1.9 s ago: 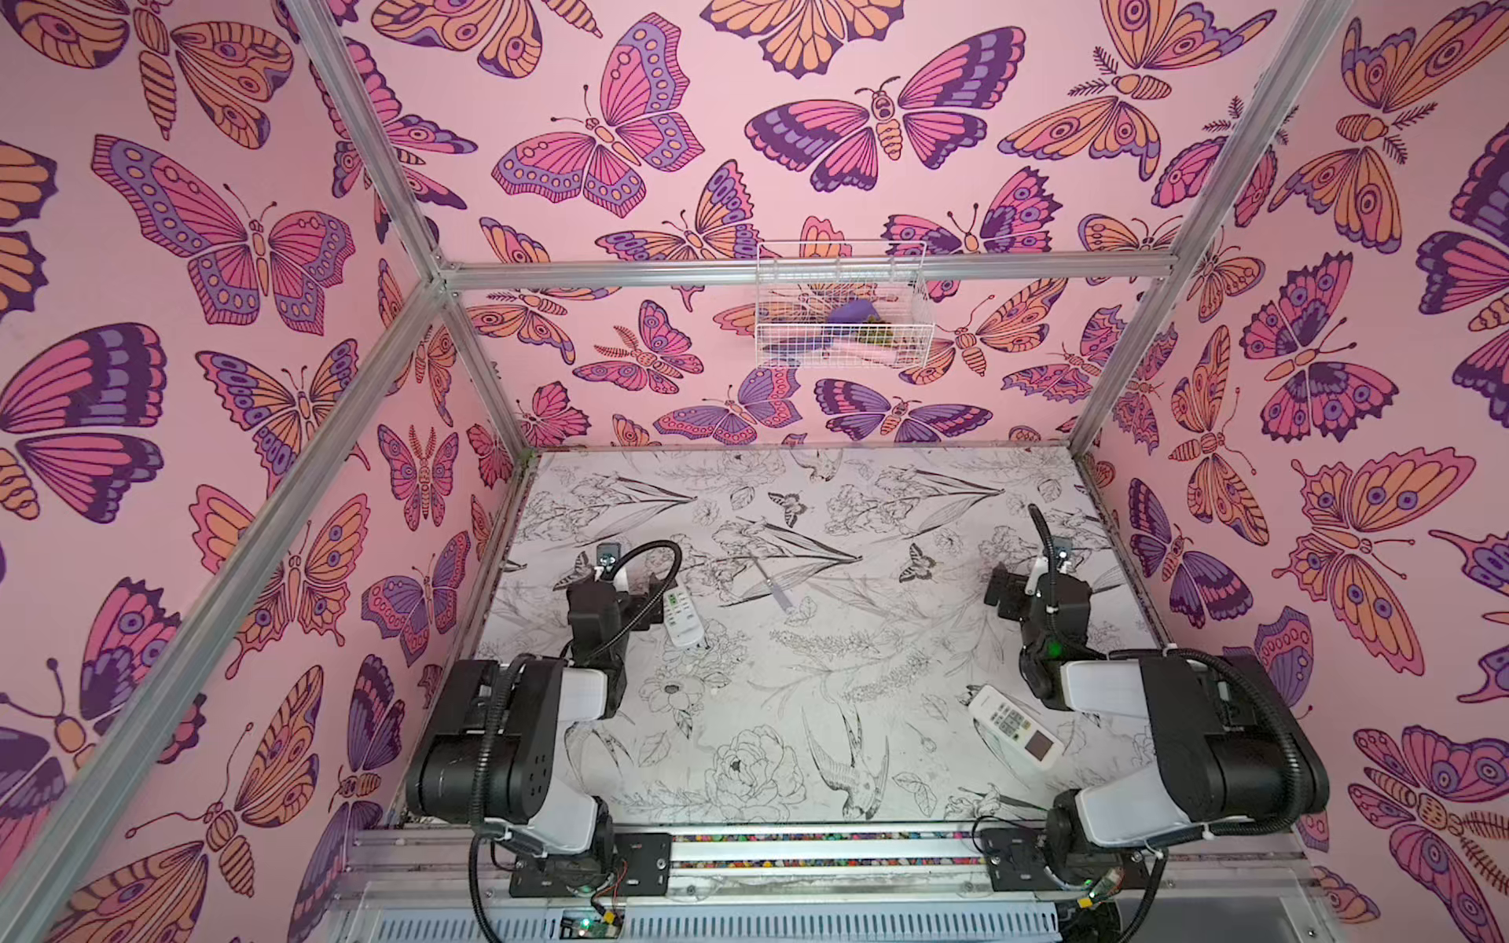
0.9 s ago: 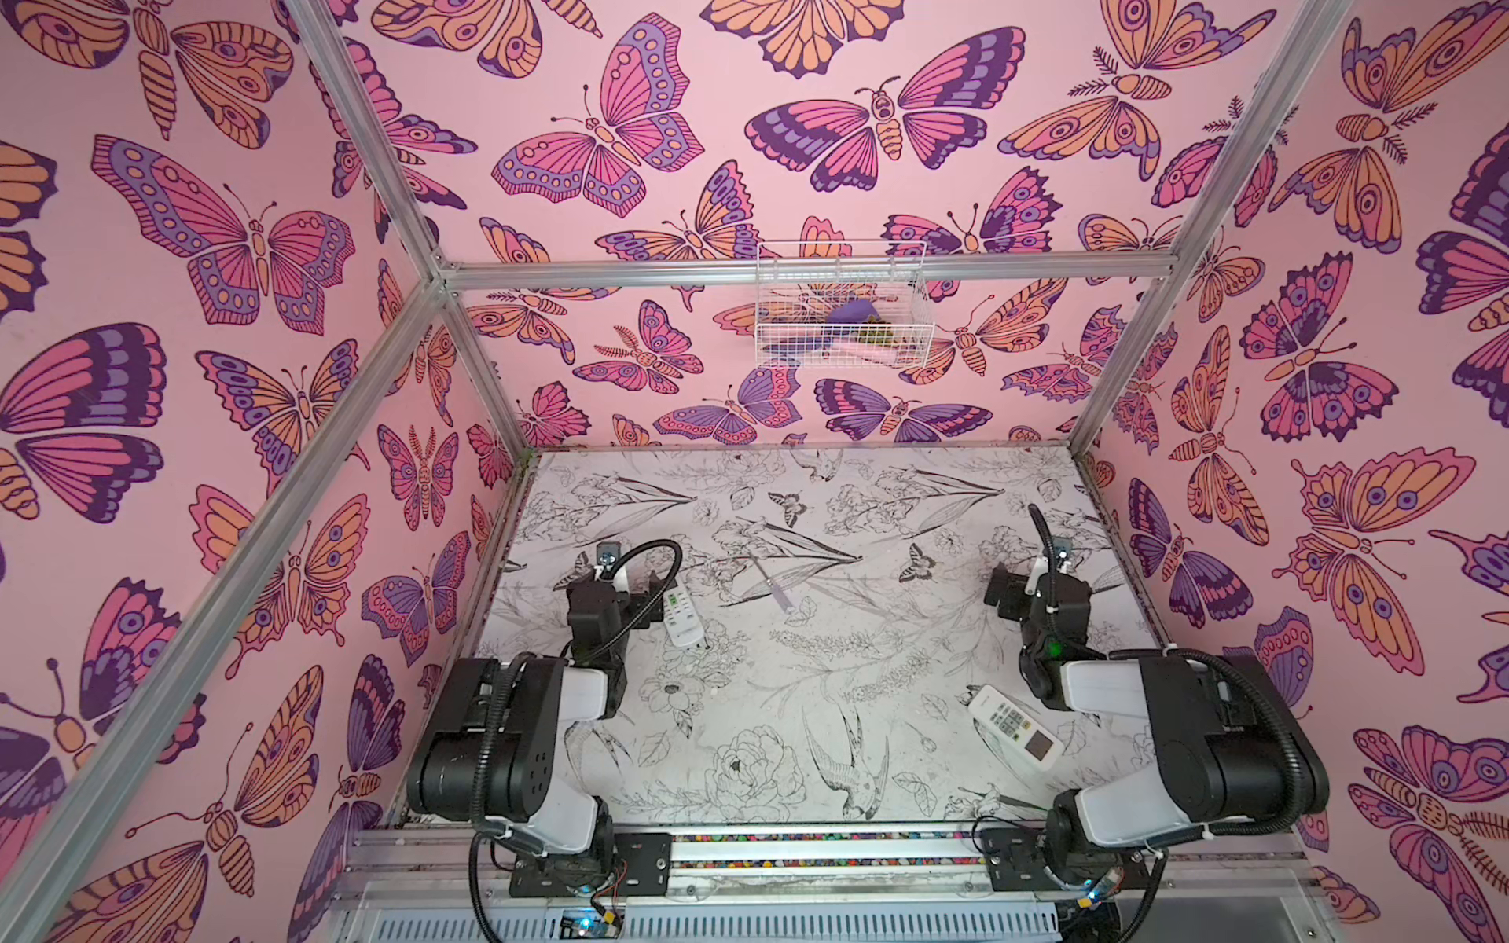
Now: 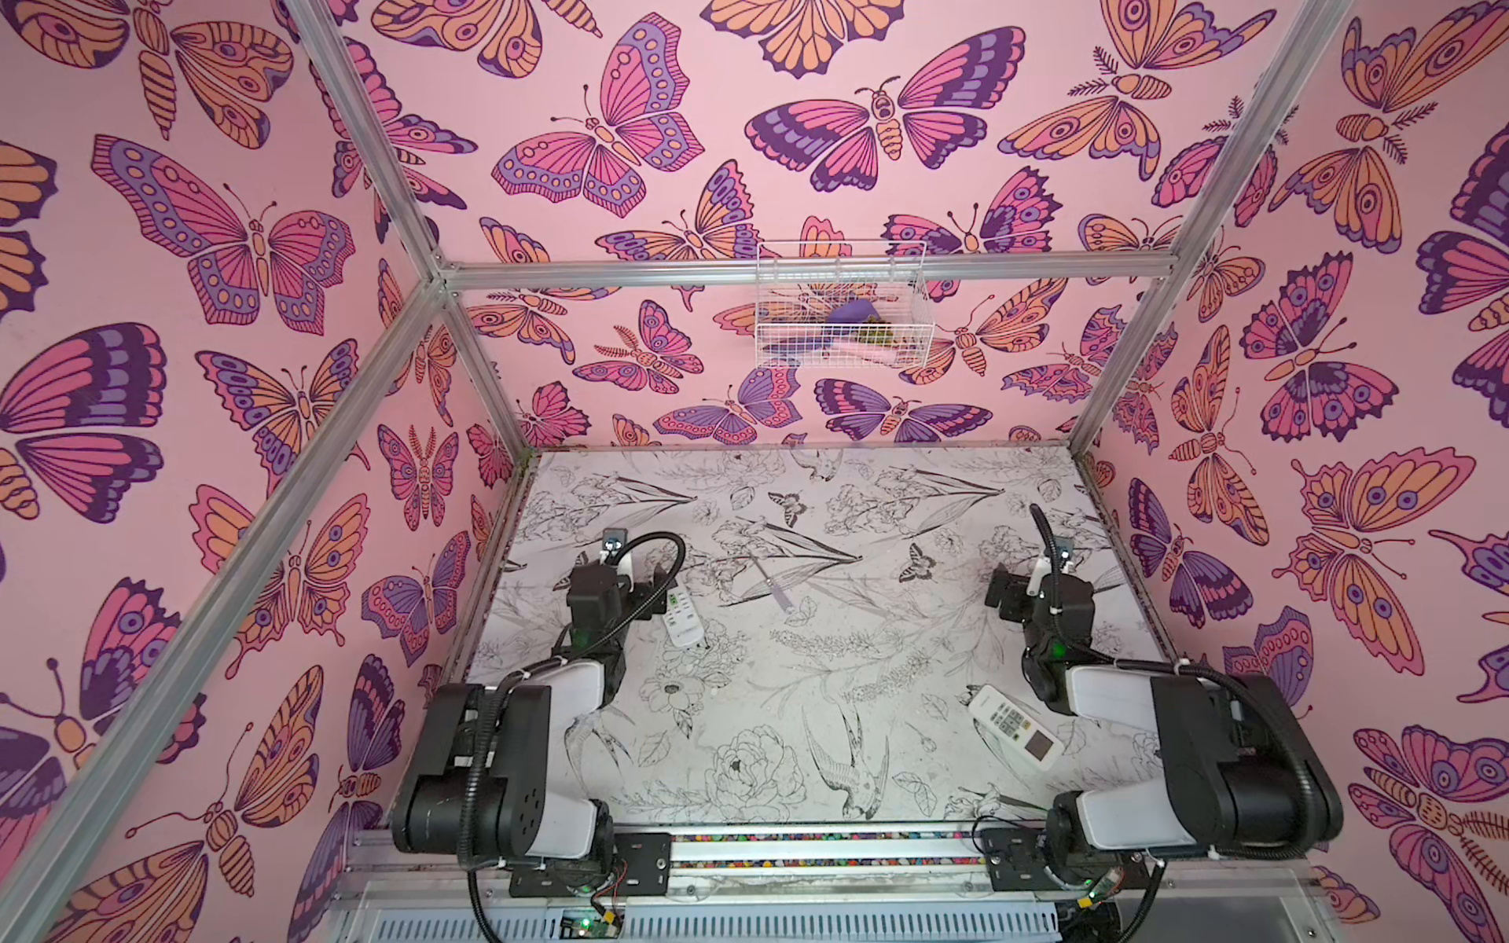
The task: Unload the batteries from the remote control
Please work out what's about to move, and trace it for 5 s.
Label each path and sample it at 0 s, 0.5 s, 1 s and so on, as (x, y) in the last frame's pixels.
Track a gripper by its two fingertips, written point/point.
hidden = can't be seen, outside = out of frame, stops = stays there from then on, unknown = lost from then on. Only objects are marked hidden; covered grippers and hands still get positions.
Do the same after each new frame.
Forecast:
white remote control: (677, 611) (677, 611) (677, 611) (677, 611) (677, 611) (677, 611) (677, 611) (677, 611) (677, 611) (688, 616) (717, 628)
left gripper: (632, 611)/(663, 608) (625, 568)/(656, 563) (632, 587)/(663, 582) (619, 582)/(650, 577) (606, 580)/(637, 575) (605, 580)/(635, 575) (604, 580)/(634, 575) (606, 580)/(636, 575) (611, 578)/(642, 574) (619, 580)/(650, 575) (628, 586)/(659, 581)
right gripper: (1007, 618)/(990, 599) (988, 599)/(969, 582) (946, 601)/(922, 589) (830, 644)/(802, 639) (735, 677)/(709, 677) (719, 677)/(693, 675) (702, 677)/(677, 674) (696, 664)/(672, 660) (697, 657)/(680, 654) (710, 661)/(694, 659) (747, 673)/(728, 664)

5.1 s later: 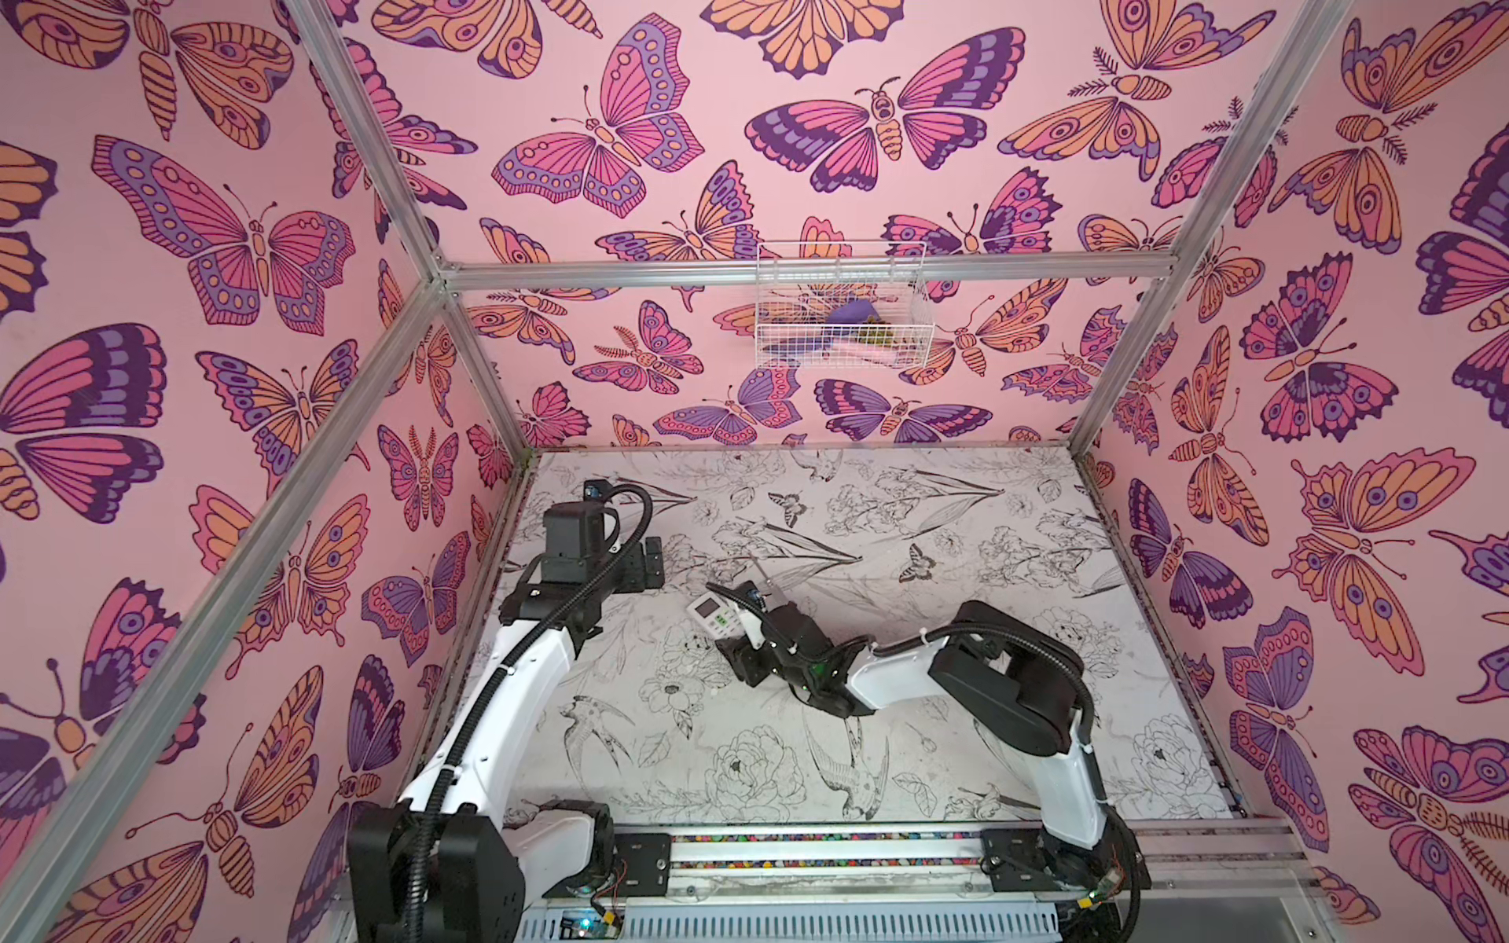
white remote control: (721, 629) (743, 615) (798, 582) (831, 578) (833, 582) (805, 602) (785, 617) (777, 622) (777, 624) (777, 619) (773, 604)
left gripper: (630, 587)/(660, 582) (646, 575)/(672, 580) (681, 540)/(676, 580) (733, 514)/(713, 570) (761, 536)/(737, 584) (762, 567)/(740, 618) (763, 597)/(747, 632) (764, 611)/(750, 634) (759, 613)/(746, 633) (753, 608)/(743, 625) (751, 594)/(745, 608)
right gripper: (752, 674)/(733, 665) (766, 653)/(745, 629) (802, 602)/(818, 587) (837, 597)/(853, 583) (841, 601)/(856, 587) (818, 621)/(832, 607) (801, 636)/(815, 622) (795, 641)/(809, 625) (812, 648)/(822, 618) (838, 654)/(840, 613) (870, 658)/(858, 612)

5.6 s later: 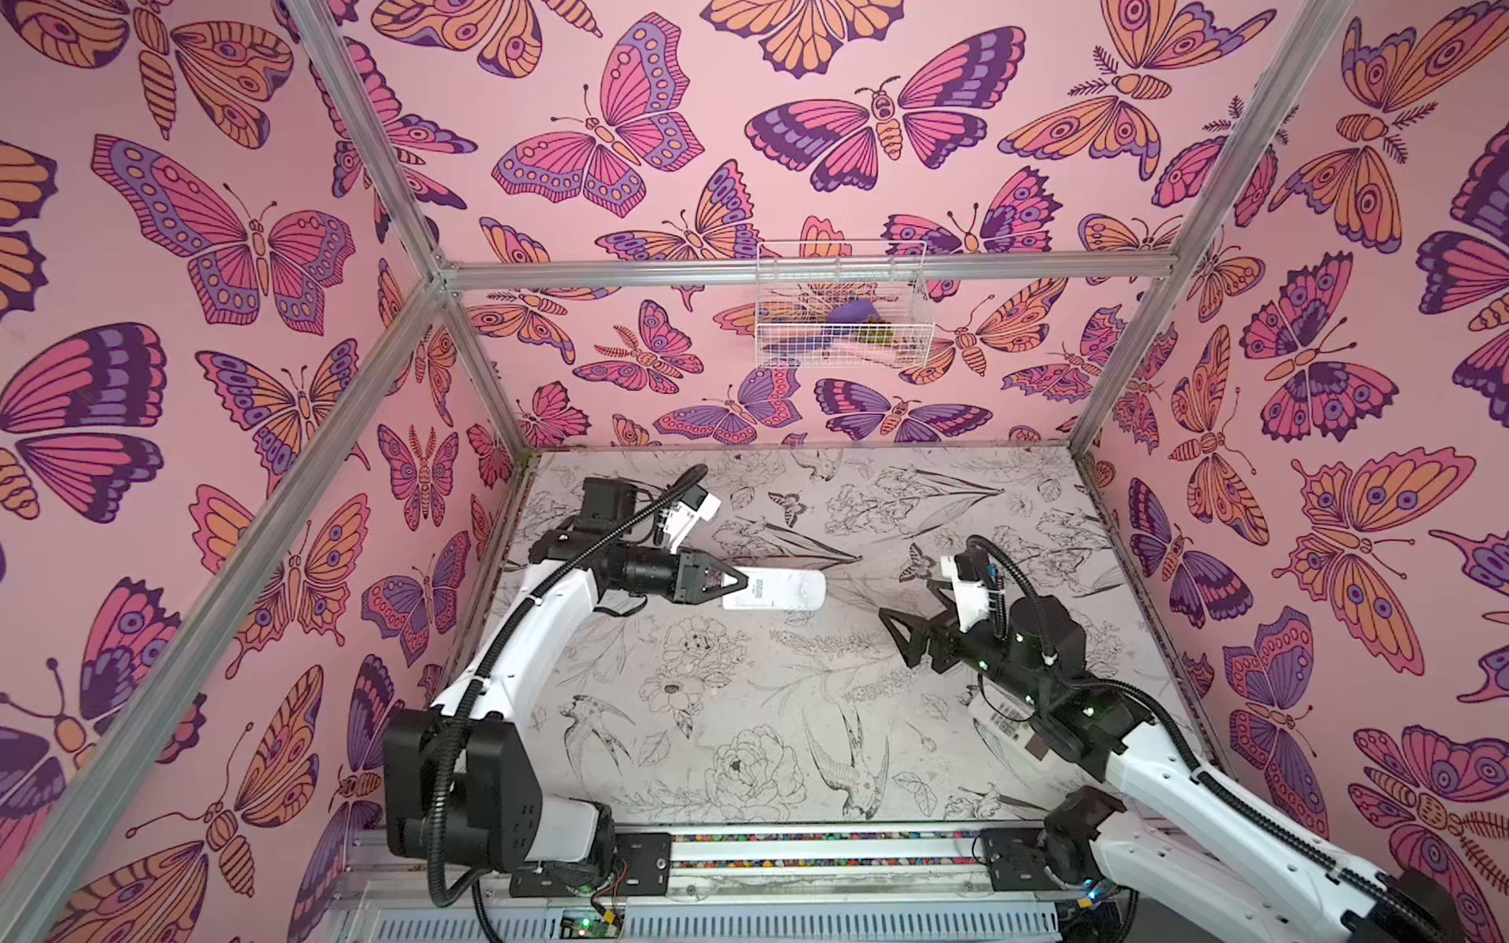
white remote control: (769, 587) (769, 611) (776, 632) stops
white battery cover: (806, 589) (803, 610) (806, 629) stops
left gripper: (747, 578)/(747, 587) (749, 602)/(749, 611) (759, 622)/(757, 629) stops
right gripper: (908, 662)/(879, 611) (891, 662)/(865, 622) (877, 658)/(853, 627) (856, 654)/(839, 630) (828, 651)/(820, 637) (816, 646)/(812, 634) (814, 644)/(810, 636) (816, 646)/(813, 638) (815, 645)/(812, 638) (810, 639)/(807, 632) (805, 634)/(803, 627)

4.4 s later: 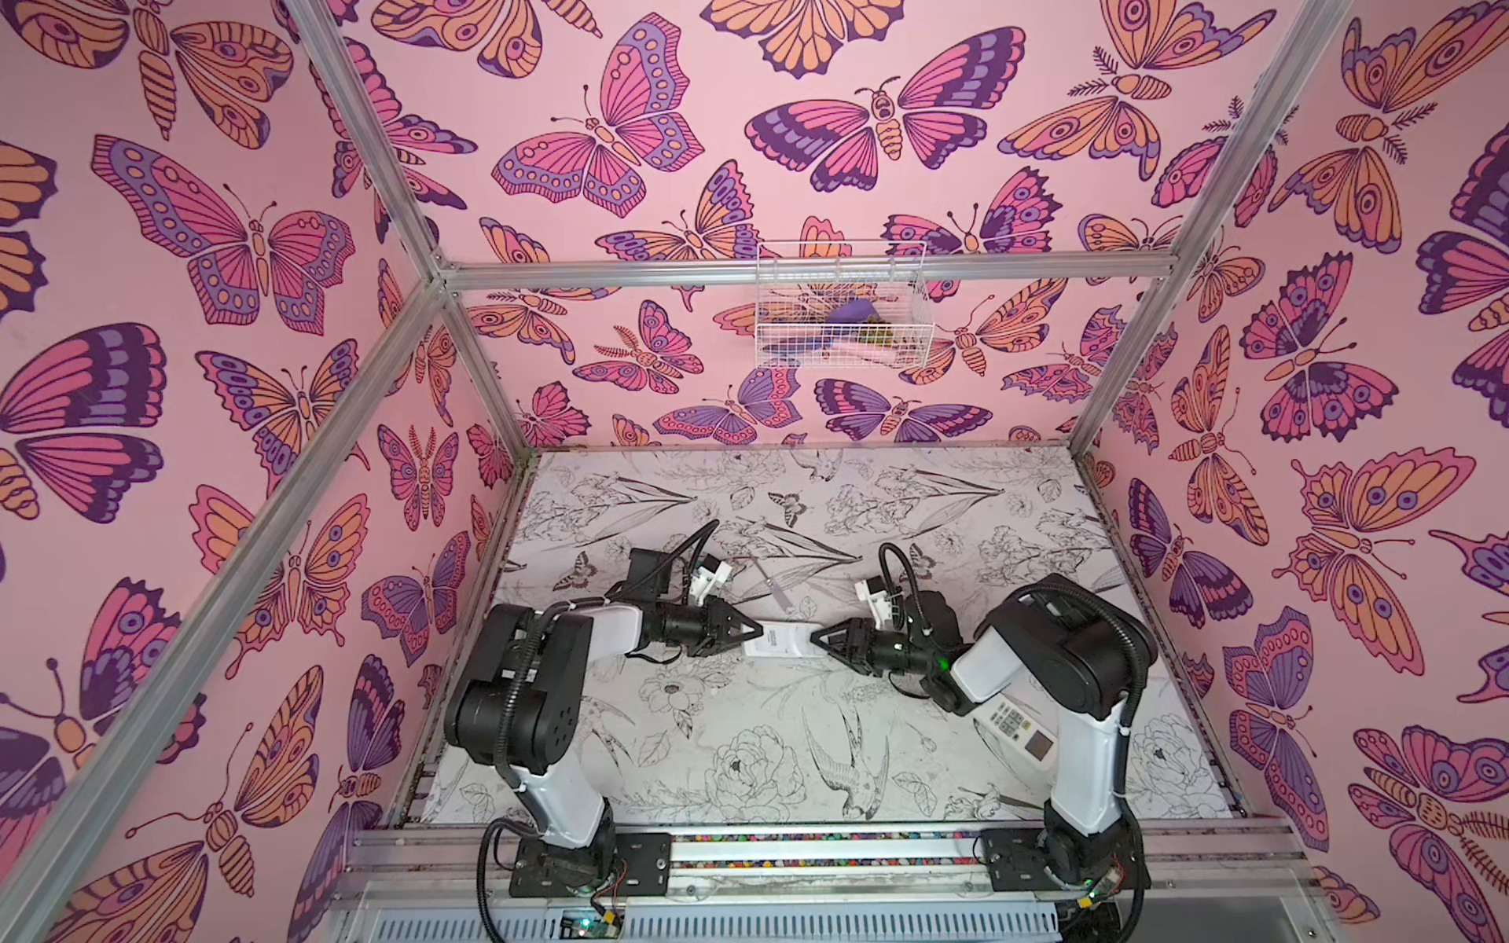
white battery cover: (814, 639) (811, 637) (806, 638) (806, 641) (807, 642) (810, 644) (814, 645) (818, 646) (824, 642) (851, 616) (887, 600)
left gripper: (764, 629)/(764, 637) (762, 627)/(762, 634) (758, 629)/(758, 636) (758, 632)/(758, 639) (756, 633)/(756, 640) (759, 635)/(759, 642) (759, 636)/(759, 643) (759, 637)/(759, 644) (759, 637)/(757, 644) (755, 637)/(736, 653) (749, 632)/(721, 653)
right gripper: (811, 641)/(809, 634) (806, 634)/(804, 627) (802, 636)/(800, 629) (800, 640)/(798, 633) (802, 643)/(800, 636) (806, 647)/(803, 640) (811, 649)/(808, 642) (816, 651)/(814, 644) (816, 647)/(814, 640) (840, 624)/(837, 617) (876, 610)/(873, 603)

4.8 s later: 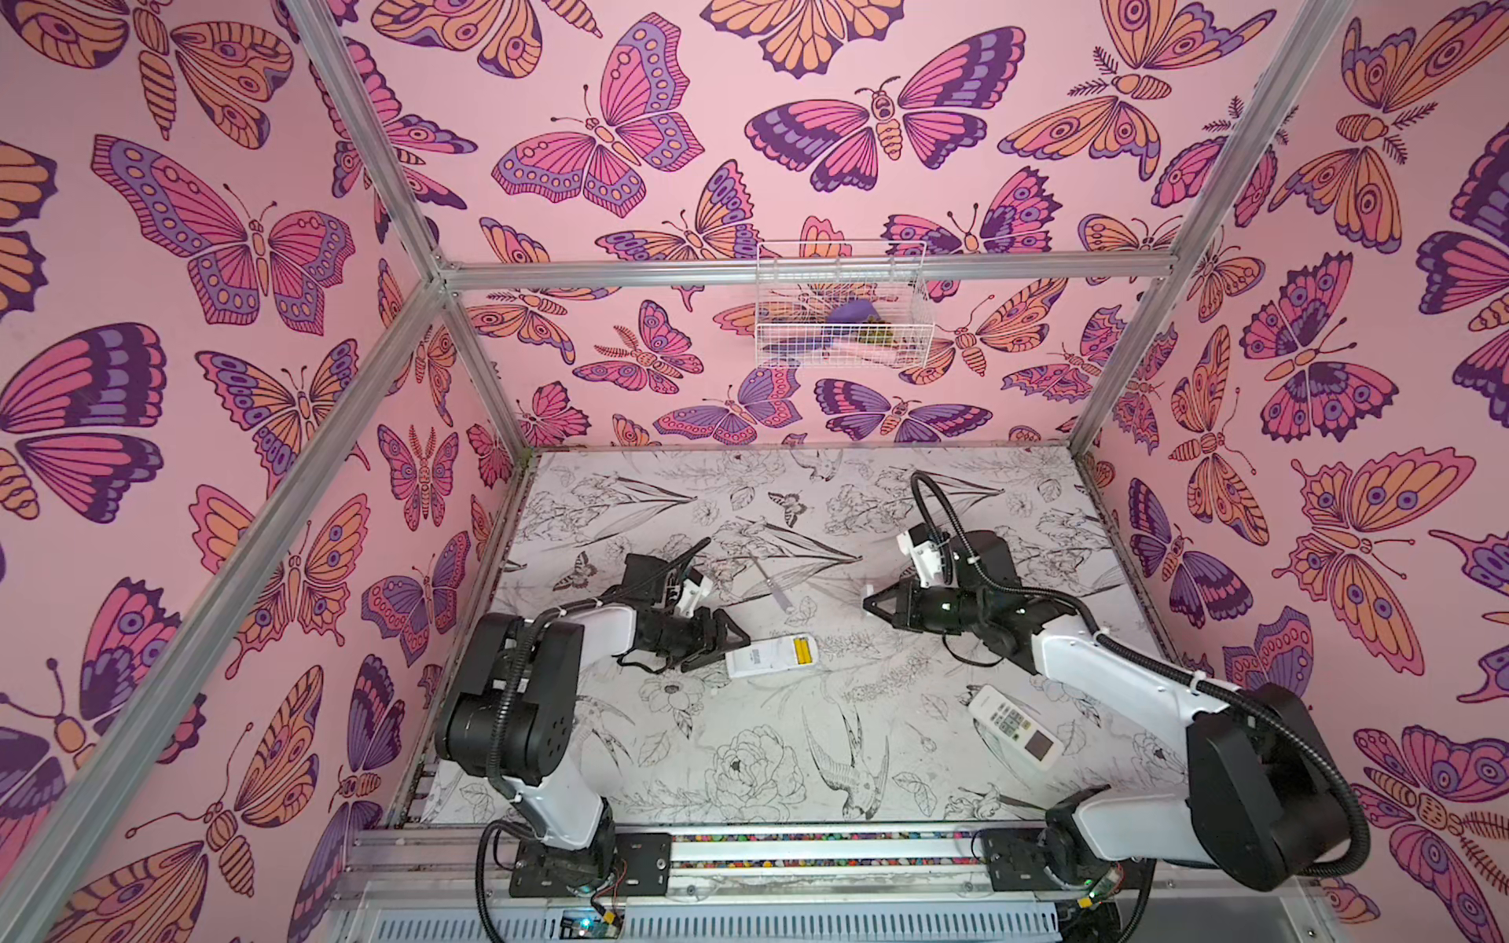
white battery cover: (875, 596) (910, 608) (929, 613) (934, 615) (934, 615) (934, 615) (934, 615) (934, 615) (934, 615) hidden hidden
left gripper: (750, 637)/(721, 658) (747, 622)/(721, 644) (740, 620)/(719, 644) (721, 611)/(705, 637) (718, 610)/(703, 637) (715, 608)/(701, 637) (714, 608)/(700, 637) (714, 608)/(700, 637) (714, 608)/(700, 637) (726, 605)/(708, 631) (741, 602)/(717, 625)
right gripper: (863, 606)/(861, 599) (901, 618)/(898, 611) (922, 620)/(920, 613) (927, 622)/(920, 611) (891, 617)/(882, 603) (856, 612)/(845, 596) (802, 611)/(788, 594) (784, 611)/(776, 594) (781, 609)/(778, 596) (793, 610)/(791, 599) (809, 613)/(807, 601)

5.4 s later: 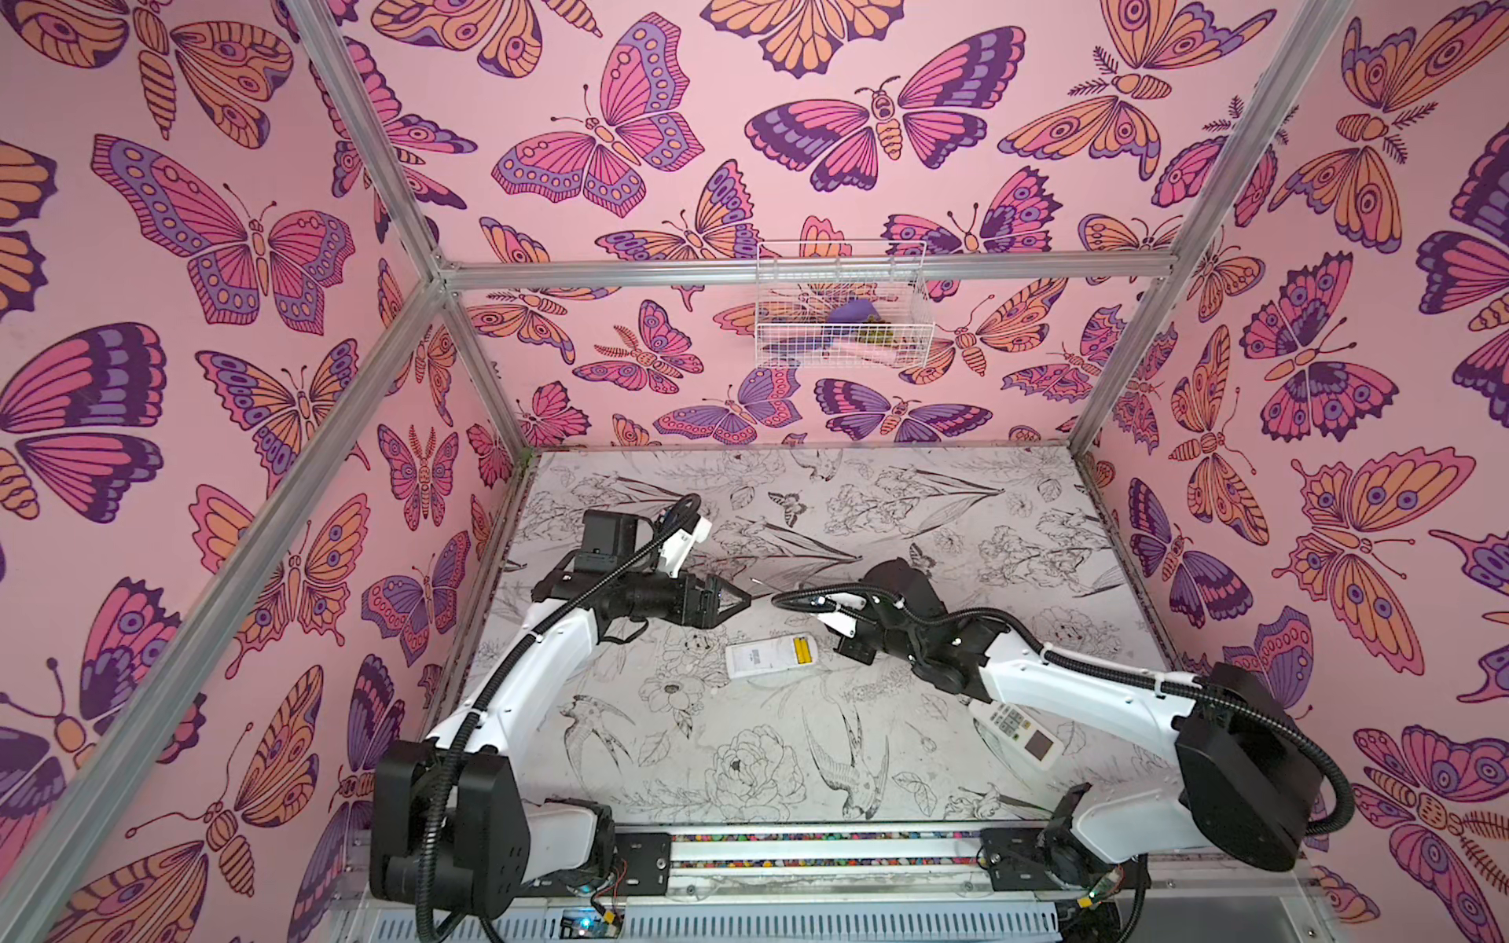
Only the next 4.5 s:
clear-handled screwdriver: (802, 604) (776, 613) (771, 613) (771, 613) (769, 611) (767, 607) (766, 602) (766, 597) (772, 587) (774, 581)
left gripper: (752, 599)/(724, 620) (750, 604)/(740, 613) (747, 608)/(745, 615) (746, 608)/(743, 615) (742, 603)/(739, 610) (739, 598)/(736, 605) (738, 593)/(737, 600) (738, 587)/(738, 594) (747, 581)/(745, 588) (749, 576)/(746, 583)
right gripper: (820, 615)/(818, 604) (795, 622)/(792, 611) (790, 622)/(788, 611) (793, 640)/(794, 604) (805, 653)/(809, 598) (838, 642)/(834, 590) (857, 624)/(847, 578) (867, 607)/(853, 567) (834, 593)/(815, 562) (814, 584)/(797, 559)

